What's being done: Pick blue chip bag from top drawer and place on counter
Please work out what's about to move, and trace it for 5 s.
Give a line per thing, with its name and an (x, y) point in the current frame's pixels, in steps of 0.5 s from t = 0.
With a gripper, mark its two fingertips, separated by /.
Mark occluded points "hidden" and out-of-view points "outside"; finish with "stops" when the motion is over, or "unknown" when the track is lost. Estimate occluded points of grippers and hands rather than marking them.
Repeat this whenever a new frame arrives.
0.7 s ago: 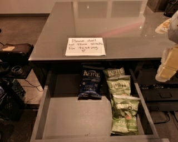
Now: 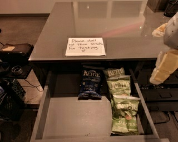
robot gripper: (153, 34)/(154, 82) (136, 45)/(134, 89) (119, 56)/(114, 95) (107, 64)/(101, 99) (103, 66)/(98, 101) (97, 69)/(93, 102) (93, 71)/(90, 102) (92, 72)/(89, 101) (92, 71)/(89, 99) (92, 71)/(89, 98) (91, 73)/(89, 96)

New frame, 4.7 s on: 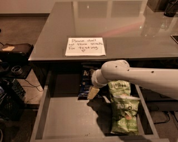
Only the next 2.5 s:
robot gripper: (91, 71)/(90, 98) (91, 74)/(89, 95) (90, 77)/(88, 92) (90, 79)/(87, 89) (88, 78)/(87, 90) (87, 78)/(87, 90)

